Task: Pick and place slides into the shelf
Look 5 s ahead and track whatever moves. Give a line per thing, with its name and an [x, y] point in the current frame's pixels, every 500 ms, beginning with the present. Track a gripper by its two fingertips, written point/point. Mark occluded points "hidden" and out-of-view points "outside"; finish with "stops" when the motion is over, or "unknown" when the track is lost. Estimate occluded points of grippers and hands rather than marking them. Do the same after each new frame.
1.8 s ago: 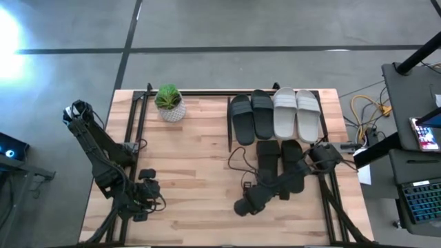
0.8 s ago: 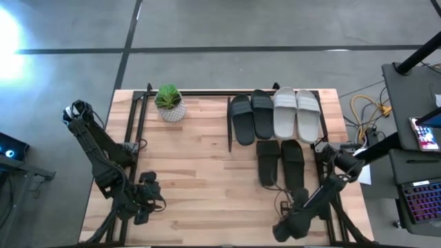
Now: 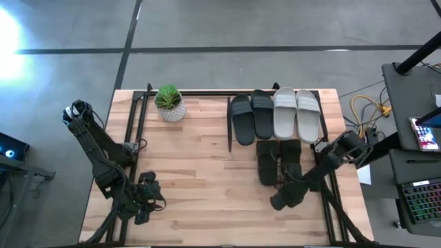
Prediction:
black slide sandal: [291, 158] [290, 151] [289, 144] [288, 141] [288, 141] stops
black slide sandal: [268, 161] [268, 161] [268, 161] [268, 161] [268, 158] [266, 149] [266, 148] [266, 146] [266, 142] [266, 135] [266, 135]
robot's right gripper: [297, 180]/[297, 180] [299, 167]/[299, 167] [297, 167]/[297, 167] [282, 192]/[282, 192] [268, 186]/[268, 186] [272, 166]/[272, 166] [270, 177]/[270, 177] [267, 175]/[267, 175] [266, 166]/[266, 166] [269, 158]/[269, 158] [281, 180]/[281, 180]

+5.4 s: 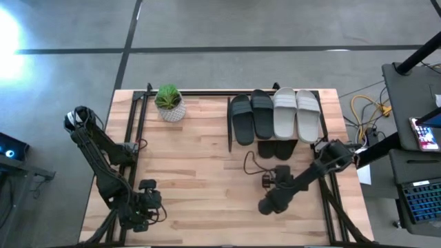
robot's right gripper: [286, 174]/[286, 174] [290, 164]/[290, 164] [296, 170]/[296, 170] [258, 173]/[258, 173] [247, 164]/[247, 164] [282, 164]/[282, 164] [292, 161]/[292, 161] [283, 164]/[283, 164] [278, 155]/[278, 155] [285, 156]/[285, 156] [273, 161]/[273, 161]

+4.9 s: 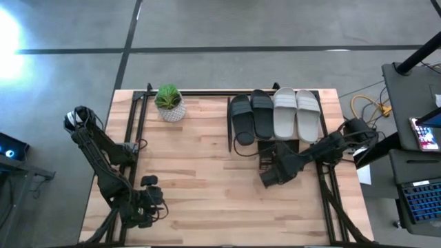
robot's left gripper: [164, 203]/[164, 209] [173, 212]/[173, 218] [184, 225]/[182, 231] [176, 236]/[169, 242] [159, 240]/outside [133, 234]/[113, 246] [135, 230]/[116, 241] [176, 200]/[164, 213] [204, 160]/[198, 170] [203, 117]/[201, 125] [200, 113]/[200, 121]
robot's right gripper: [277, 159]/[277, 159] [244, 199]/[244, 199] outside outside [188, 232]/[189, 214] [191, 227]/[191, 205] [193, 228]/[193, 206] [208, 215]/[212, 196] [207, 163]/[212, 149] [234, 137]/[240, 127] [277, 127]/[279, 117]

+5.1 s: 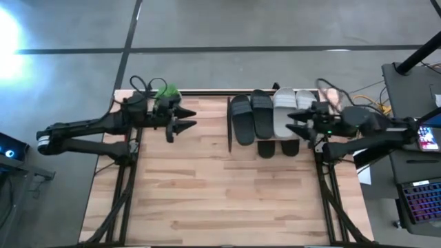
dark gray slide sandal: [243, 120] [243, 120] [243, 120] [240, 121] [237, 122] stops
dark gray slide sandal: [263, 114] [263, 114] [263, 114] [260, 116] [257, 117] stops
white slide sandal: [285, 113] [285, 113] [285, 113] [282, 115] [279, 117] stops
white slide sandal: [308, 116] [308, 116] [308, 116] [306, 118] [302, 121] stops
robot's left gripper: [197, 114]/[197, 121] [186, 117]/[187, 122] [184, 125]/[185, 129] [183, 128]/[184, 131] [182, 122]/[184, 126] [181, 117]/[181, 122] [181, 114]/[180, 120] [186, 118]/[185, 124] [184, 118]/[182, 124] [189, 123]/[187, 130] [189, 126]/[187, 133]
robot's right gripper: [283, 126]/[286, 117] [294, 129]/[294, 122] [293, 132]/[293, 126] [287, 146]/[283, 140] [297, 132]/[294, 126] [306, 132]/[302, 126] [308, 109]/[307, 105] [326, 95]/[333, 95] [327, 119]/[328, 119] [318, 121]/[318, 121] [320, 114]/[320, 114]

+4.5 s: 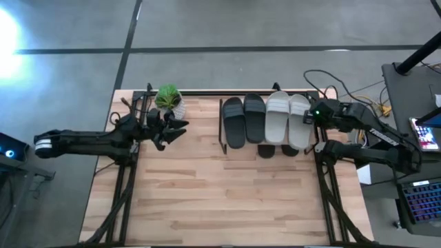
white slide sandal: [300, 121] [300, 121] [300, 121] [300, 120] [299, 116] [298, 112] stops
robot's left gripper: [189, 123]/[187, 130] [189, 126]/[187, 133] [189, 126]/[186, 133] [188, 126]/[185, 133] [189, 126]/[186, 133] [189, 127]/[186, 133] [192, 135]/[187, 140] [211, 153]/[208, 159] [218, 165]/[216, 171] [222, 160]/[222, 160] [227, 150]/[227, 150]
robot's right gripper: [318, 121]/[318, 121] [320, 114]/[320, 114] [316, 139]/[316, 139] [317, 146]/[317, 146] [320, 139]/[320, 139] [315, 149]/[315, 149] [317, 138]/[317, 138] [316, 141]/[316, 141] stops

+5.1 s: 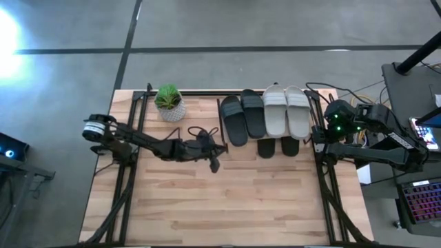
black slide sandal: [289, 134] [289, 134] [289, 134] [289, 134] [289, 134] [289, 134] [289, 134] [290, 132] [291, 125] stops
dark gray slide sandal: [234, 121] [234, 110] stops
robot's left gripper: [227, 149]/[227, 149] [223, 132]/[223, 132] [214, 137]/[214, 137] [211, 136]/[211, 136] [213, 142]/[213, 142] [213, 144]/[213, 144] [212, 144]/[212, 144] stops
robot's right gripper: [316, 143]/[316, 143] [316, 142]/[316, 142] [316, 146]/[316, 146] [314, 130]/[314, 130] [317, 152]/[317, 152] [288, 163]/[288, 163] [295, 172]/[295, 172] [295, 167]/[295, 167] [299, 150]/[299, 150] [292, 144]/[292, 144] [275, 159]/[275, 159]

